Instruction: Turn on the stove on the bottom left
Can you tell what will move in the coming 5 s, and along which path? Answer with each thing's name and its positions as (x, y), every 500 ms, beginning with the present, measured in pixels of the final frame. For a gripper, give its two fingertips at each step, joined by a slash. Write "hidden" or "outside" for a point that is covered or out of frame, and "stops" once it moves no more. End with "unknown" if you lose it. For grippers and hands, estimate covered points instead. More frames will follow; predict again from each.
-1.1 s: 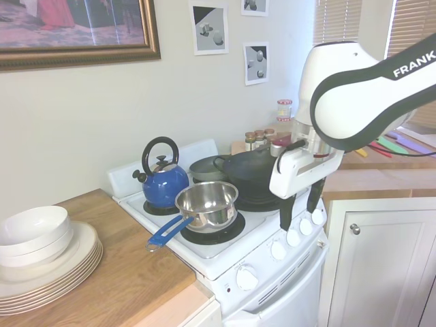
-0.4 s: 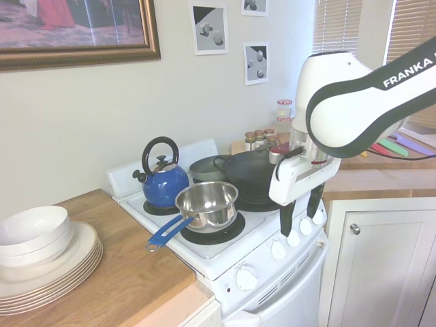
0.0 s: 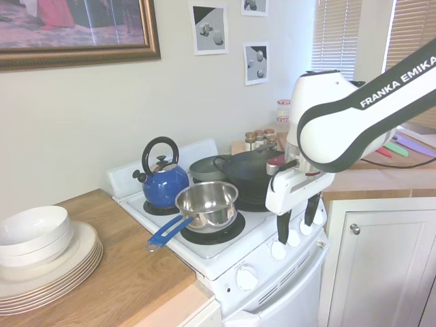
gripper: (307, 224)/(286, 238) (303, 228)/(282, 242) (298, 229)/(280, 240) (295, 231)/(285, 237) (291, 237)/(290, 238) (288, 240)/(288, 240) (287, 242)/(287, 242) (287, 240)/(287, 240) (282, 242)/(282, 242) (281, 244)/(281, 244) (276, 247)/(276, 247)

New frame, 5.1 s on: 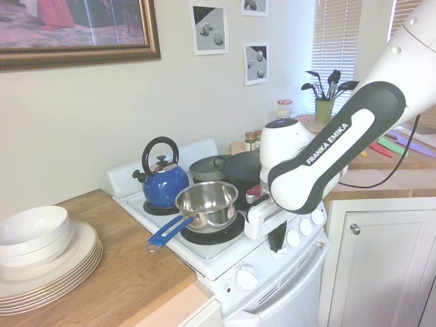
gripper: (276, 249)/(276, 249) (276, 251)/(276, 251) (275, 257)/(275, 257) (275, 256)/(275, 256) (279, 259)/(279, 259) (279, 259)/(279, 259) (272, 257)/(272, 257) (278, 253)/(278, 253) (285, 256)/(285, 256) (290, 258)/(286, 260) (296, 252)/(280, 262)

